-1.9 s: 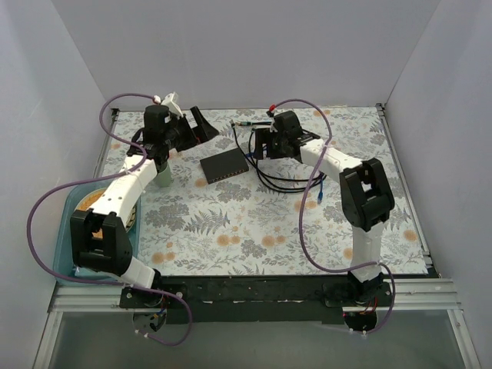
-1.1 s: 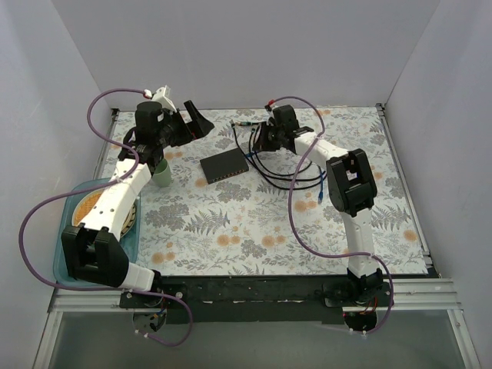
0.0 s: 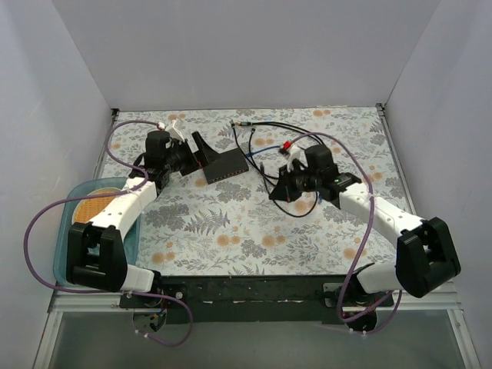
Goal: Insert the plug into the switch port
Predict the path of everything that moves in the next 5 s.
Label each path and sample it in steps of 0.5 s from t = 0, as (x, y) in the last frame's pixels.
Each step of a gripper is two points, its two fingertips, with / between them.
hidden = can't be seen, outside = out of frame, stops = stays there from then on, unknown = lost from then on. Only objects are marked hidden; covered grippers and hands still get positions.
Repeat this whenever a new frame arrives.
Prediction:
short black cable: (289, 202) (278, 210) (278, 211) (275, 214) (269, 214) (270, 217) (272, 219) (273, 219) (281, 214) (314, 215) (323, 219)
robot's left gripper: (203, 164)/(221, 156) (228, 175)/(241, 171) (238, 178)/(243, 176) (243, 179)/(245, 179) (244, 177)/(245, 177) (245, 175)/(245, 176) (246, 177)/(247, 178) (246, 177)/(247, 178) (237, 169)/(250, 174) (228, 165)/(246, 167) (220, 155)/(243, 153)
robot's right gripper: (269, 195)/(269, 195) (252, 209)/(252, 209) (251, 209)/(251, 209) (247, 210)/(253, 204) (243, 195)/(250, 184) (244, 195)/(247, 185) (242, 193)/(243, 188) (240, 194)/(240, 194) (245, 187)/(245, 187) (266, 192)/(266, 192) (277, 192)/(277, 192)

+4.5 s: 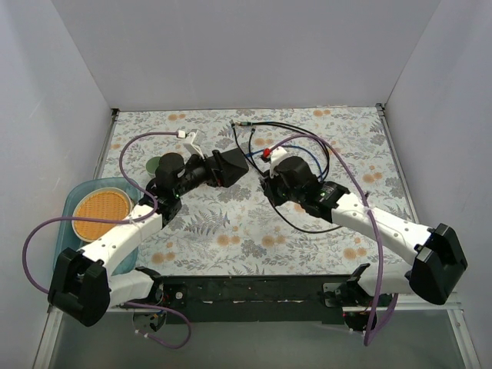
black network switch: (224, 165) (224, 165) (224, 165) (222, 170) (218, 187) (220, 201) (221, 202) (224, 208) stops
short black cable: (314, 215) (322, 218) (312, 219) (298, 217) (296, 219) (294, 221) (294, 225) (292, 230) (292, 228) (283, 218) (281, 221)
robot's left gripper: (229, 166)/(246, 168) (220, 157)/(243, 155) (224, 140)/(248, 140) (219, 153)/(242, 155) (213, 173)/(237, 172) (213, 185)/(237, 181) (205, 194)/(229, 189) (210, 204)/(233, 198) (204, 200)/(227, 192) stops
robot's right gripper: (265, 191)/(265, 191) (277, 192)/(277, 192) (268, 192)/(268, 192) (258, 196)/(258, 196) (258, 197)/(258, 197) (258, 201)/(258, 201) (253, 211)/(253, 211) (251, 224)/(251, 224) (250, 227)/(250, 227) (247, 228)/(247, 228) (248, 236)/(248, 236)

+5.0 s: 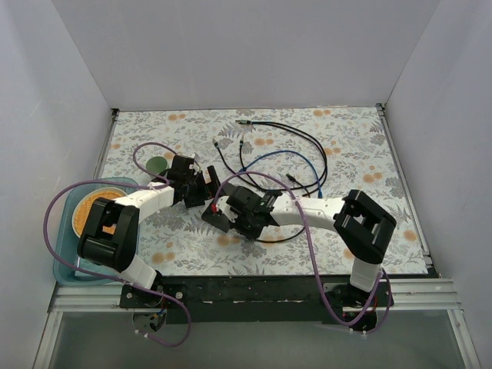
robot's right gripper: (248, 236)/(248, 236) (247, 235)/(247, 235) (246, 232)/(246, 232) (246, 231)/(246, 231) (246, 231)/(246, 231) (244, 232)/(244, 232) (242, 231)/(242, 231) stops

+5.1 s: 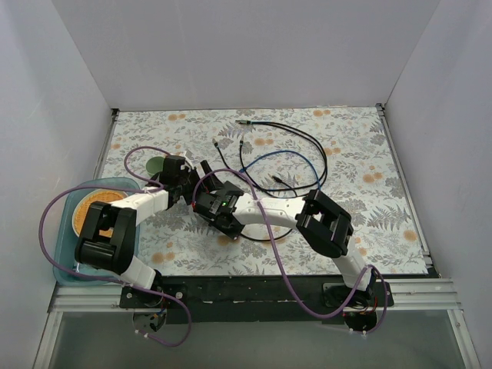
robot's left gripper: (206, 197)/(225, 187) (209, 195)/(226, 185) (214, 194)/(224, 189) (213, 200)/(222, 195) (207, 201)/(215, 196) (202, 202)/(210, 197) (205, 205)/(212, 200) stops

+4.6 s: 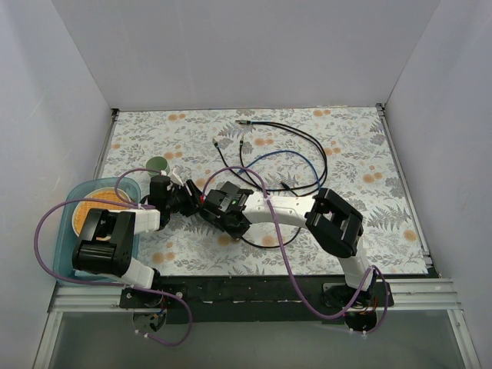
black network switch: (223, 206) (223, 206) (225, 206) (226, 206) (227, 205) (227, 204) (231, 205) (235, 207) (238, 209) stops
robot's left gripper: (206, 206)/(213, 201) (207, 205)/(214, 201) (208, 205)/(216, 201) (210, 205)/(217, 201) (211, 204)/(219, 200) (211, 204)/(220, 200) (216, 202)/(222, 199) (220, 203)/(226, 202) (224, 206)/(229, 204) (221, 211)/(230, 208) (210, 214)/(229, 205)
robot's right gripper: (240, 235)/(240, 235) (241, 235)/(241, 235) (240, 235)/(240, 235) (241, 234)/(241, 234) (242, 232)/(242, 232) (243, 229)/(243, 229) (244, 229)/(244, 229) (247, 231)/(247, 231) (251, 233)/(251, 233) (251, 234)/(253, 232) (245, 233)/(260, 219)

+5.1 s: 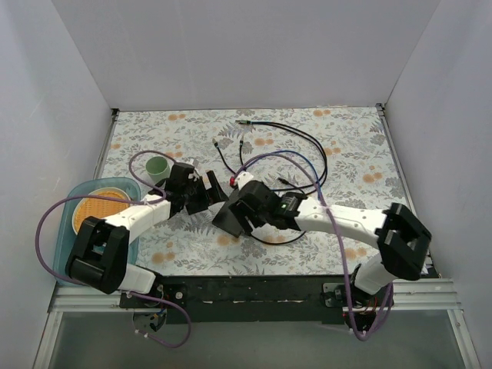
long black cable: (282, 158) (282, 158) (282, 158) (282, 159) (282, 163) (284, 181) (285, 185) (286, 188) (288, 185) stops
robot's left gripper: (207, 207)/(228, 198) (208, 168)/(230, 159) (203, 146)/(226, 136) (203, 155)/(226, 146) (208, 168)/(229, 159) (222, 184)/(236, 174) (227, 183)/(235, 177) (233, 180)/(235, 179) (239, 182)/(241, 181) (228, 183)/(243, 174) (228, 177)/(240, 175)
robot's right gripper: (244, 222)/(262, 208) (258, 181)/(277, 172) (240, 173)/(251, 168) (246, 173)/(246, 173) (255, 177)/(255, 177) (257, 218)/(257, 218) (253, 218)/(253, 218) (249, 220)/(255, 212) (236, 199)/(240, 195) (241, 196)/(241, 196) (250, 205)/(250, 205)

